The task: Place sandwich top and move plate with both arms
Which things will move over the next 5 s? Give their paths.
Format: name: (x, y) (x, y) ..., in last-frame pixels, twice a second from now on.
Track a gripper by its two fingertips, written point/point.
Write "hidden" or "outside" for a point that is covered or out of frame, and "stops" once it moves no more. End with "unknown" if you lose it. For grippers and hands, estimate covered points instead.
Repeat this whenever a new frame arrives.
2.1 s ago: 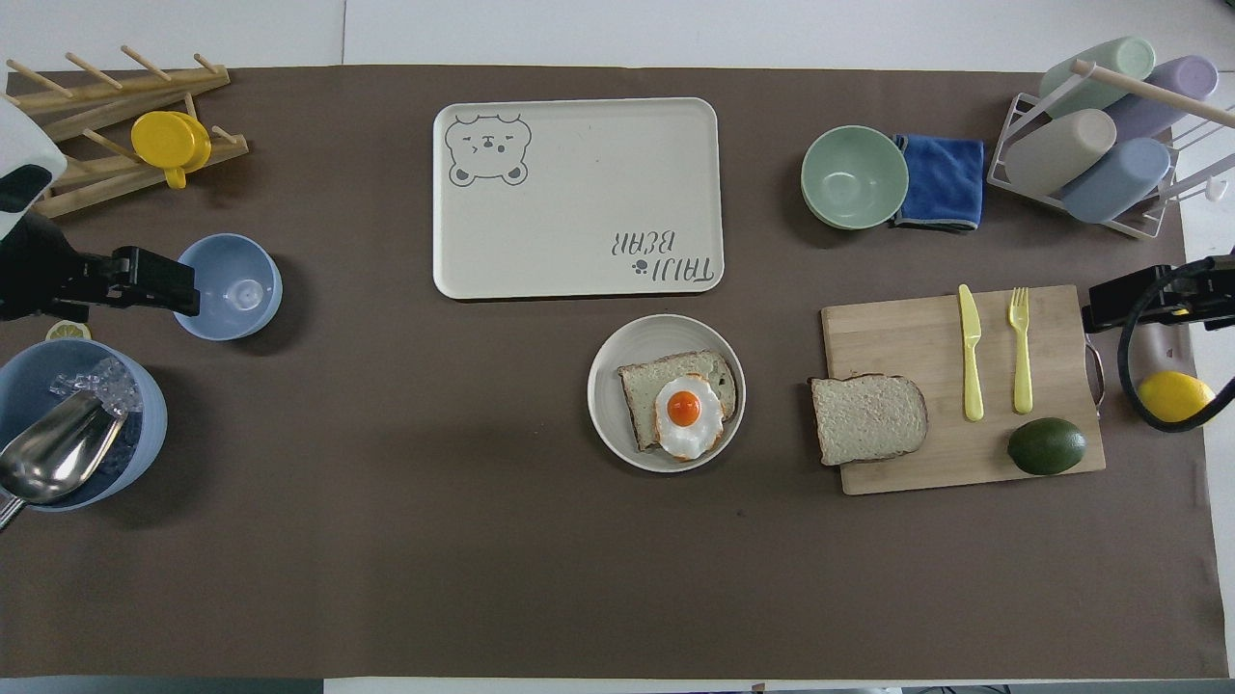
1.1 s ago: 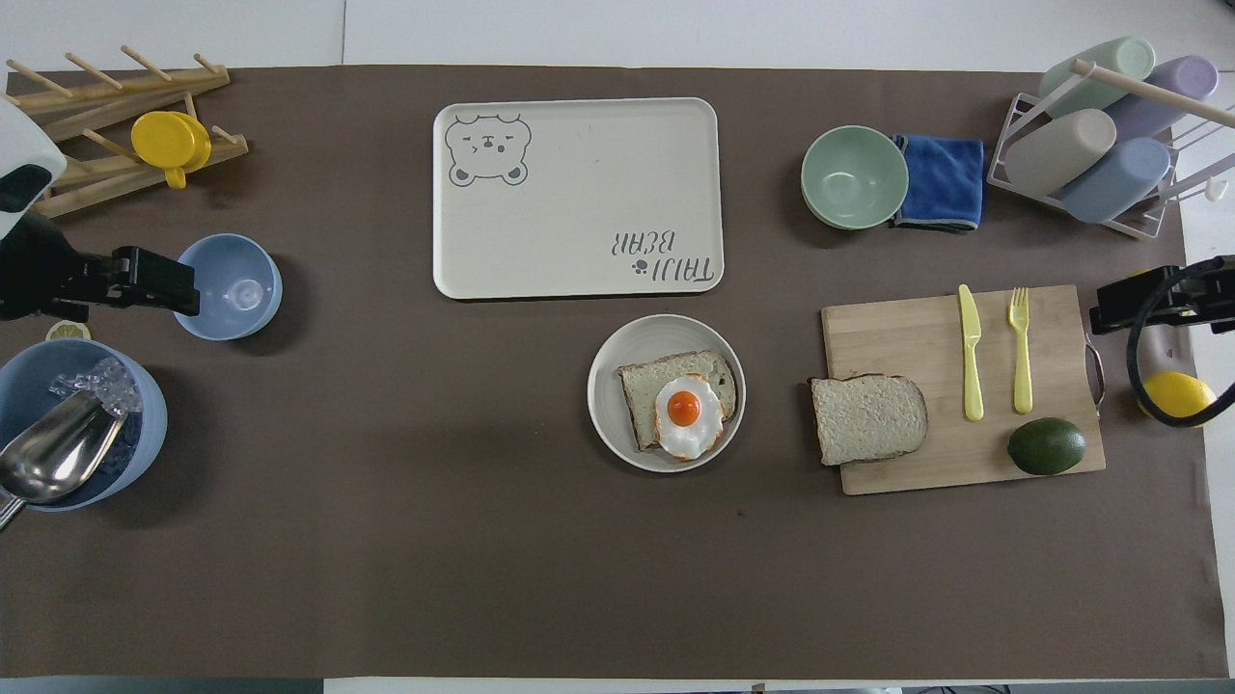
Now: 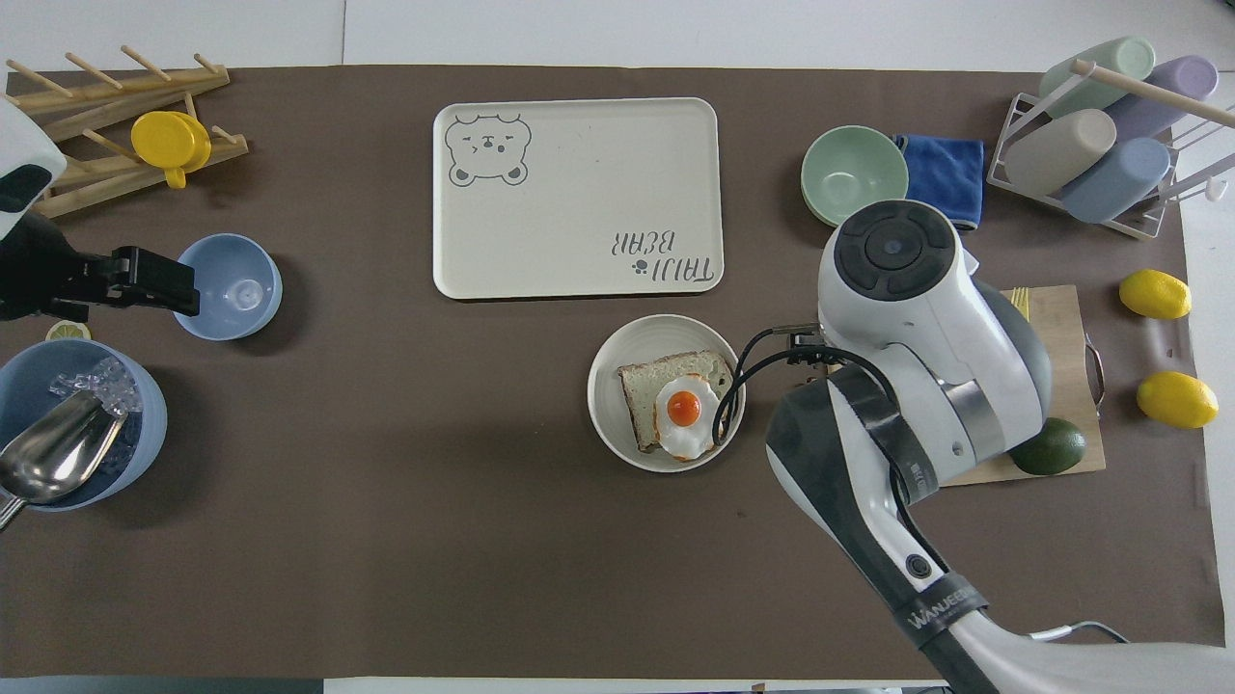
plain bread slice: hidden hidden hidden hidden hidden hidden hidden hidden hidden (739, 405) (694, 397)
robot's left gripper: (188, 301)/(82, 308) (188, 301)/(82, 308) (187, 301)/(82, 308) (187, 301)/(82, 308) (187, 301)/(82, 308) (187, 300)/(82, 308) (187, 300)/(82, 308) (186, 300)/(81, 308) (172, 299)/(67, 309) (166, 299)/(61, 309) (154, 298)/(48, 310)
robot's right gripper: (904, 355)/(821, 357) (845, 413)/(772, 417) (857, 416)/(785, 417) (863, 426)/(794, 426) (873, 426)/(809, 425) (856, 426)/(824, 426) (867, 425)/(854, 426) (890, 446)/(877, 448) (857, 452)/(843, 454) (743, 418)/(731, 421) (707, 408)/(696, 409)

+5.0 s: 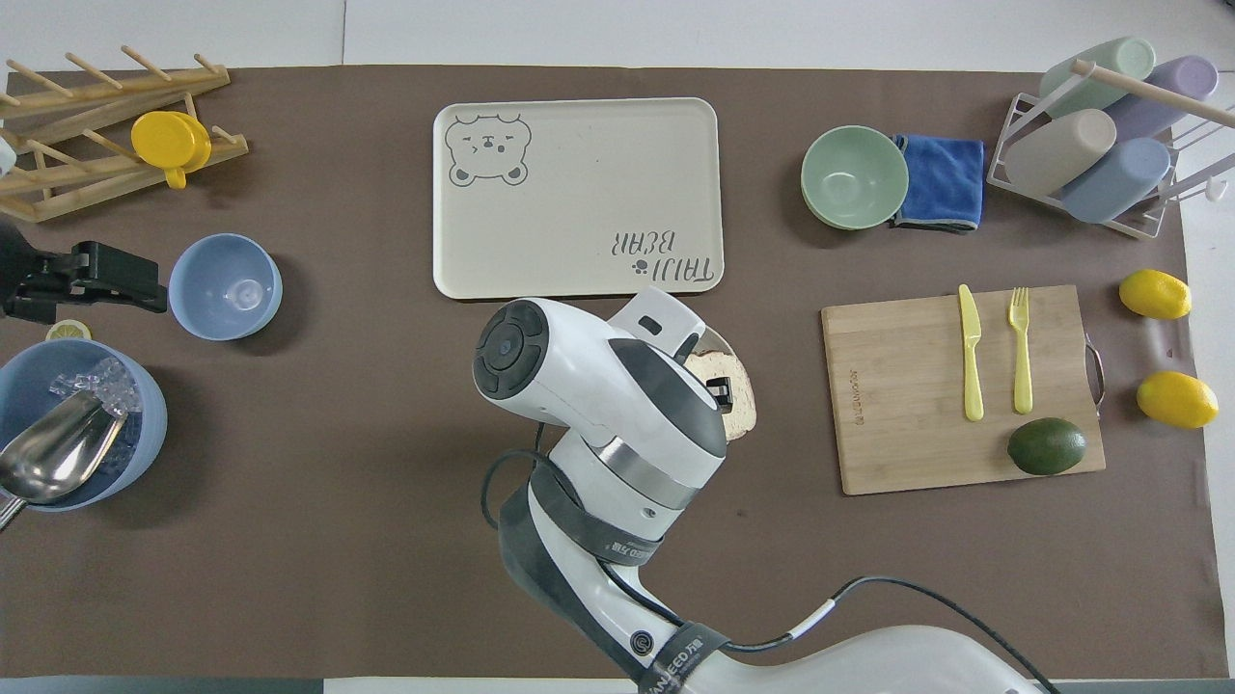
robot's left gripper: (154, 298)/(49, 310) (147, 296)/(41, 309) (146, 291)/(42, 305) (156, 299)/(54, 313) (168, 310)/(70, 323) (220, 312)/(132, 326) (357, 317)/(284, 328) (501, 322)/(435, 329) (578, 341)/(516, 345) (597, 358)/(536, 359) (600, 372)/(551, 374)
robot's right gripper: (707, 408)/(696, 410) (691, 403)/(681, 404) (674, 406)/(664, 407) (673, 409)/(642, 408) (679, 408)/(608, 404) (771, 333)/(688, 321) (981, 302)/(884, 296) (1118, 316)/(1013, 318) (1145, 337)/(1036, 341) (1198, 334)/(1088, 337) (1201, 317)/(1089, 322)

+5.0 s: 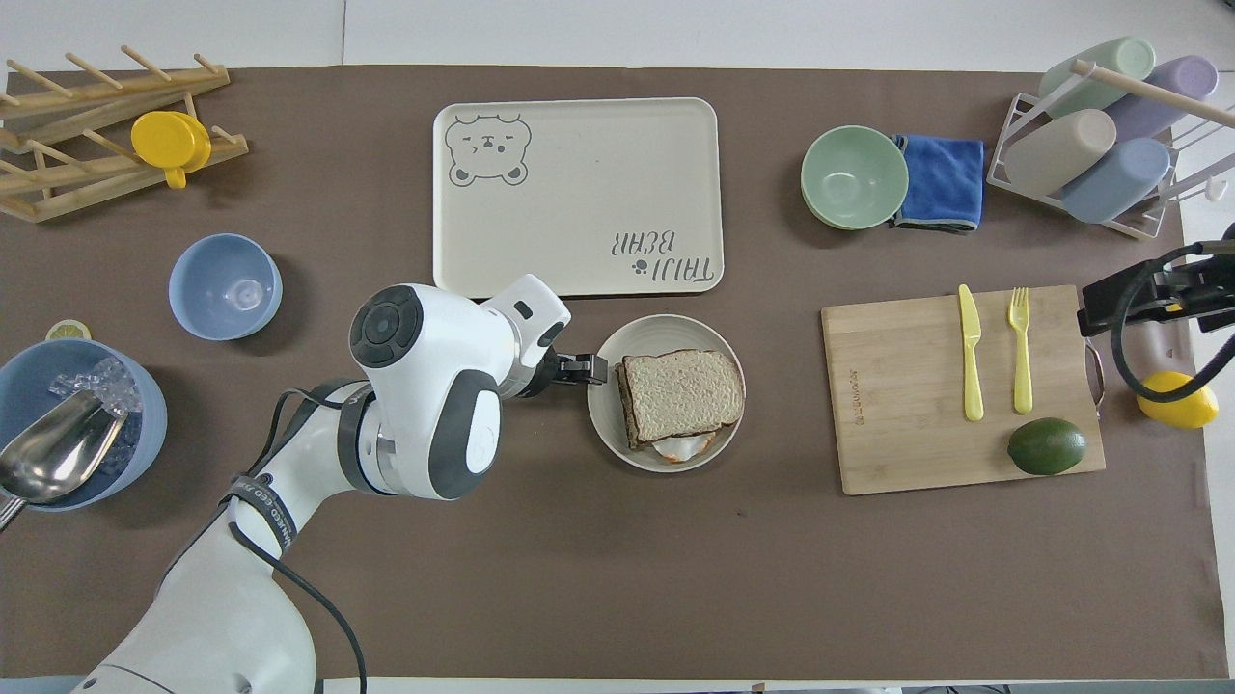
plain bread slice: (681, 393) (680, 393) (677, 388) (668, 369) (630, 323) (597, 242) (581, 187) (583, 175) (590, 178) stops
round white plate: (666, 393) (665, 392) (662, 387) (653, 382) (617, 339) (586, 262) (572, 207) (575, 193) (582, 197) stops
egg-topped bread slice: (677, 399) (676, 399) (669, 397) (659, 389) (625, 347) (592, 270) (578, 215) (581, 201) (588, 203) stops
fried egg: (683, 420) (682, 420) (679, 416) (671, 407) (638, 364) (607, 286) (594, 229) (596, 215) stops
robot's left gripper: (601, 371)/(547, 373) (606, 380)/(570, 382) (591, 384)/(589, 384) (585, 384)/(582, 384) (539, 346)/(537, 346) (495, 271)/(493, 272) (497, 214)/(496, 215) (506, 208)/(504, 209) (514, 213)/(513, 213) (528, 211)/(489, 226) (490, 200)/(429, 225)

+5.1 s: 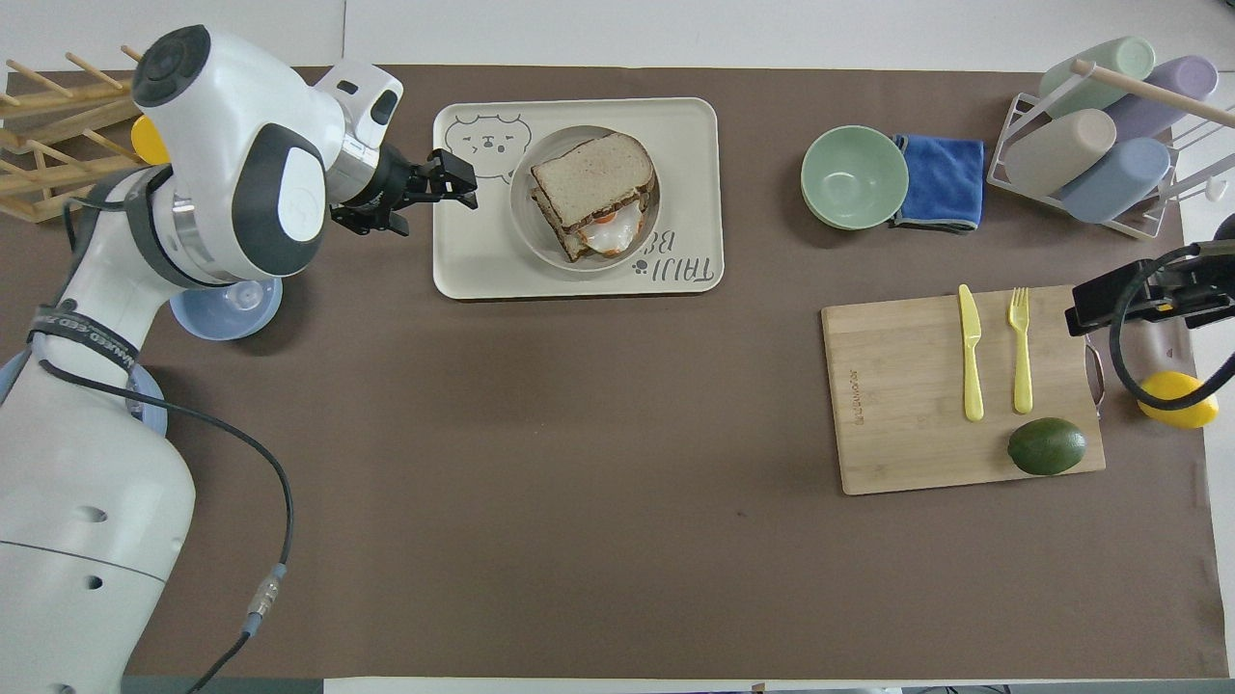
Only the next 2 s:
robot's left gripper: (468, 197)/(405, 224) (333, 214)/(252, 238) (215, 257)/(115, 282) (174, 338)/(69, 353) (196, 329)/(95, 342)

